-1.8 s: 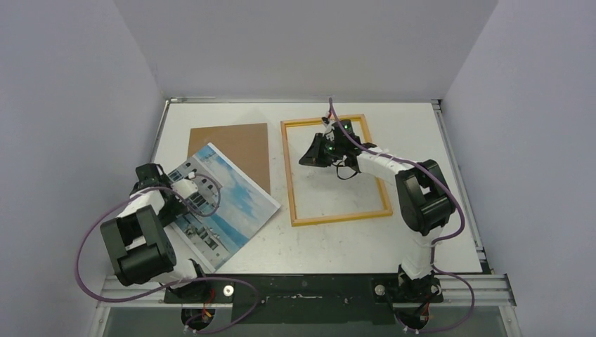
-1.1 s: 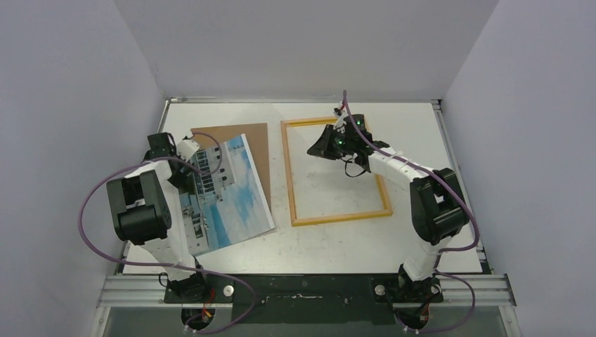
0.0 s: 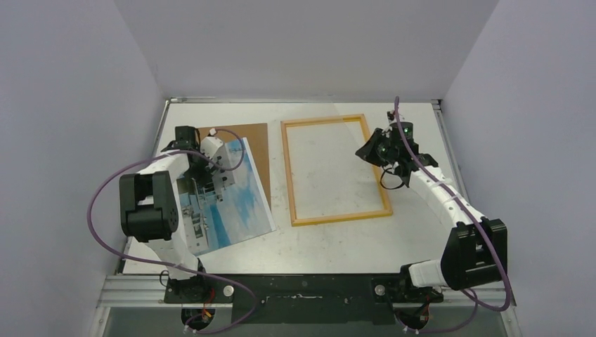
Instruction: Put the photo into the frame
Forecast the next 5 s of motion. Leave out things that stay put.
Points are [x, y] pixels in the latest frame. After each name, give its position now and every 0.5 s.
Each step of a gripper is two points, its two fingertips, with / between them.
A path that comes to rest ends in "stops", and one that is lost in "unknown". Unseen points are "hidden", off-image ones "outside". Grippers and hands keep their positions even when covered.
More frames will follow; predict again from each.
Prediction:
robot's left gripper: [184, 165]/[204, 181] [226, 145]/[246, 160] [252, 169]/[272, 178] [267, 180]/[285, 183] [275, 182]/[290, 182] [279, 181]/[287, 181] [278, 176]/[279, 175] [265, 174]/[265, 174] [259, 159]/[260, 160] [262, 153]/[262, 154] [264, 148]/[265, 149]
robot's right gripper: [357, 153]/[358, 154] [367, 170]/[369, 171] [368, 181]/[370, 182] [367, 187]/[369, 188] [366, 192]/[367, 194] [362, 196]/[364, 198] [351, 197]/[363, 206] [339, 173]/[354, 180] [334, 151]/[347, 156] [327, 155]/[339, 158] [326, 153]/[338, 157]

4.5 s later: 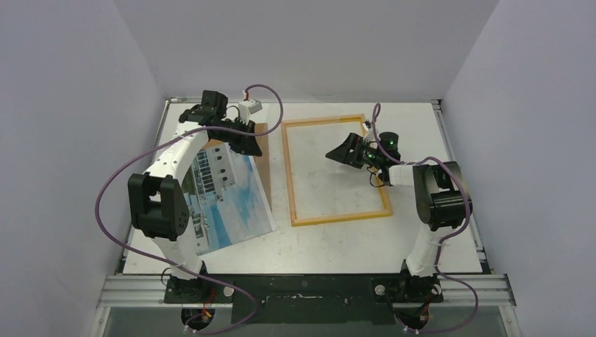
wooden picture frame: [335, 169] [335, 169] [335, 170] [336, 170] [336, 170] [336, 170] [334, 173] [329, 179] stops
clear plastic pane: [334, 168] [334, 168] [338, 159] [352, 123] [366, 87] [377, 107] [379, 129] [368, 141] [351, 153] [336, 160] [326, 168]
robot's left gripper: [262, 154]/[262, 154] [264, 148]/[265, 148] [264, 148]/[264, 148] [260, 145]/[264, 147] [252, 143]/[269, 148] [281, 167]/[292, 170] [287, 170]/[292, 171] [282, 171]/[287, 173] [252, 146]/[273, 147] [230, 144]/[251, 143] [234, 160]/[255, 161]
robot's right gripper: [327, 155]/[339, 158] [326, 153]/[338, 157] [327, 148]/[328, 154] [332, 148]/[332, 149] [375, 100]/[376, 101] [402, 116]/[404, 117] [399, 125]/[400, 126] [378, 128]/[380, 129] [357, 131]/[359, 132] [337, 149]/[338, 149] [339, 159]/[340, 160]

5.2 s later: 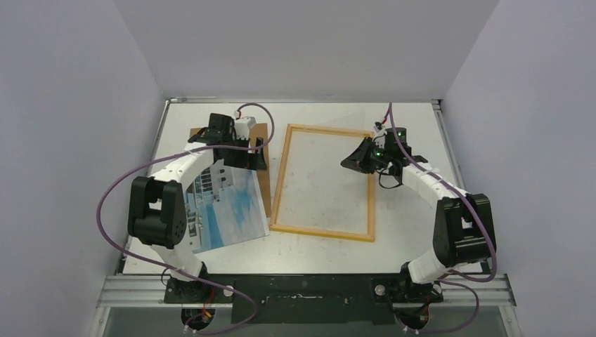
robot's left gripper: [245, 165]/[266, 168] [256, 173]/[272, 176] [261, 175]/[276, 179] [265, 173]/[277, 177] [268, 171]/[277, 173] stops

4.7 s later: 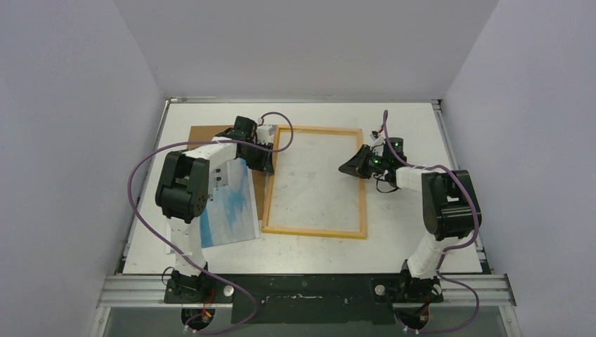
robot's right gripper: [339, 168]/[340, 169] [336, 161]/[337, 162] [336, 165]/[337, 166] [337, 160]/[338, 161] [335, 156]/[336, 157] [337, 161]/[338, 162] [335, 161]/[336, 161] [333, 159]/[334, 160] [335, 162]/[336, 163] [332, 162]/[338, 165] [324, 164]/[345, 169]

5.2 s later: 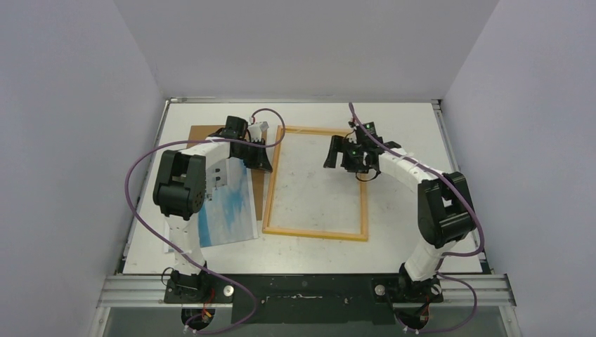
robot's right gripper: [324, 166]/[347, 170] [326, 169]/[350, 171] [327, 170]/[352, 170] [328, 171]/[353, 170] [329, 171]/[354, 169] [330, 171]/[355, 168] [329, 171]/[354, 168] [329, 172]/[353, 169] [329, 172]/[354, 170] [330, 173]/[354, 173] [334, 173]/[358, 174]

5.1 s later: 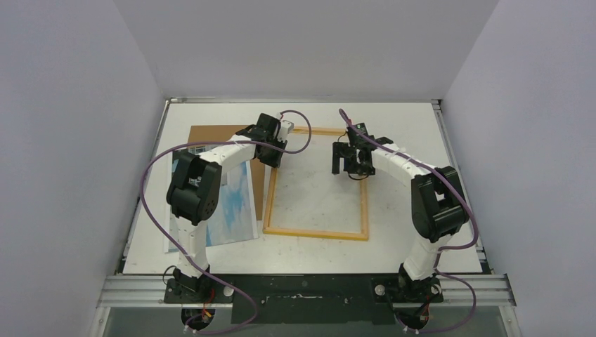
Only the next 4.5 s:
robot's left gripper: [276, 165]/[278, 166] [273, 165]/[276, 166] [269, 165]/[270, 166] [264, 166]/[266, 167] [256, 157]/[260, 158] [258, 162]/[262, 163] stops
robot's right gripper: [335, 173]/[359, 174] [336, 177]/[360, 179] [333, 172]/[355, 175] [338, 164]/[362, 167] [337, 147]/[359, 151] [335, 152]/[357, 156] [338, 151]/[360, 156] [334, 149]/[356, 154] stops

